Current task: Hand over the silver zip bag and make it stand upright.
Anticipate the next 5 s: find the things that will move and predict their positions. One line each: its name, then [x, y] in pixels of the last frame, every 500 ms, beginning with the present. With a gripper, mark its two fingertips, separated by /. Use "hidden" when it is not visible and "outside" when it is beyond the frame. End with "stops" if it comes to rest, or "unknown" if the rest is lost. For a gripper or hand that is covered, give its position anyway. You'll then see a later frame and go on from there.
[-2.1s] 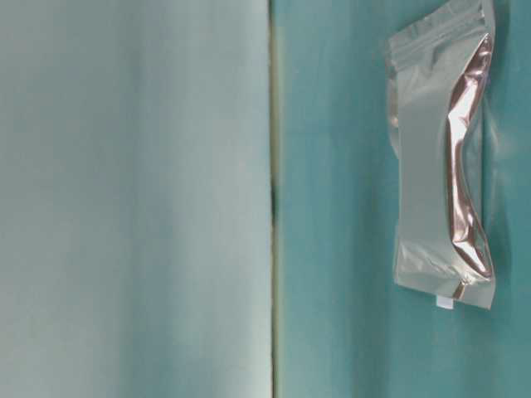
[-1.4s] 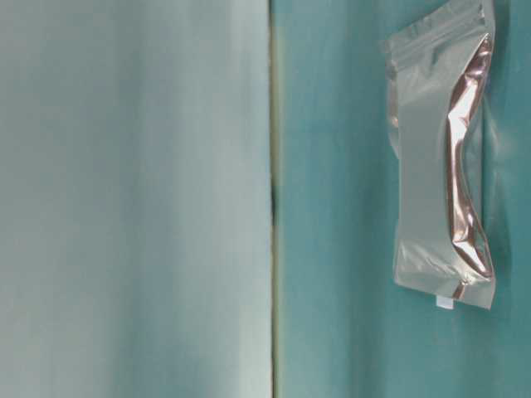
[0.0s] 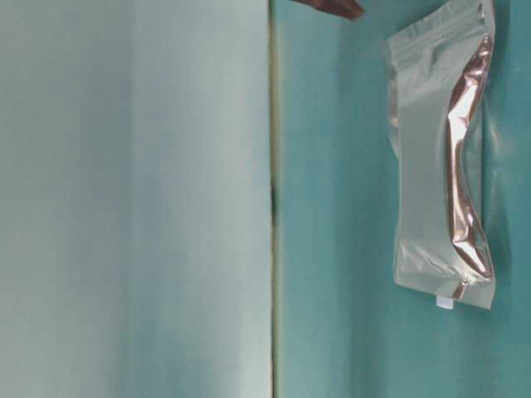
silver zip bag: [440, 158] [440, 158] [439, 157] [432, 155] [431, 155] [422, 156] [371, 136] [315, 115] [290, 136] [286, 167] [300, 169]
left gripper: [362, 14]/[400, 0] [385, 54]/[428, 16] [409, 86]/[451, 33] [434, 82]/[455, 56] [451, 81]/[458, 72] [412, 83]/[418, 76] [308, 80]/[312, 74] [227, 89]/[229, 84] [202, 125]/[204, 121] [201, 160]/[203, 158] [217, 165]/[219, 162]

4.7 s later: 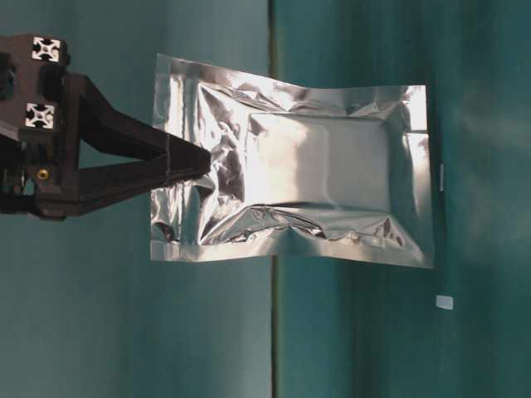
silver zip bag: [293, 167] [304, 170] [309, 176] stops
left gripper: [210, 163]/[212, 160] [222, 166]/[224, 164] [226, 175]/[229, 172] [226, 180]/[228, 177] [227, 177]/[229, 175] [228, 176]/[230, 174] [229, 175]/[231, 173] [230, 174]/[232, 173] [231, 173]/[234, 172] [235, 172]/[237, 170] [248, 160]/[226, 167]
right gripper: outside outside outside outside [291, 316]/[280, 305] [335, 256]/[317, 256] [383, 181]/[359, 198] [392, 168]/[367, 190] [388, 174]/[372, 187] [388, 175]/[374, 187] [388, 178]/[376, 189]

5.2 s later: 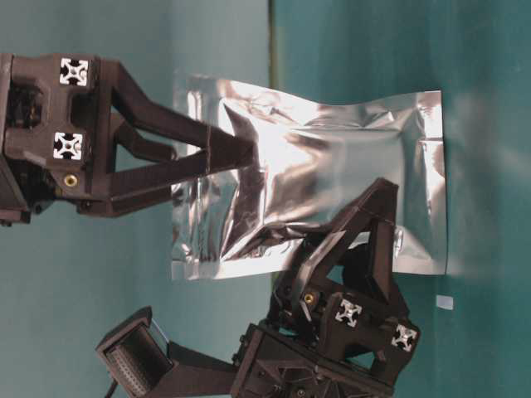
left gripper: [256, 153]/[217, 166] [196, 119]/[172, 125] [136, 85]/[127, 84] [82, 50]/[86, 44] [75, 34]/[81, 31] [77, 34]/[83, 30] [83, 32]/[89, 28] stops

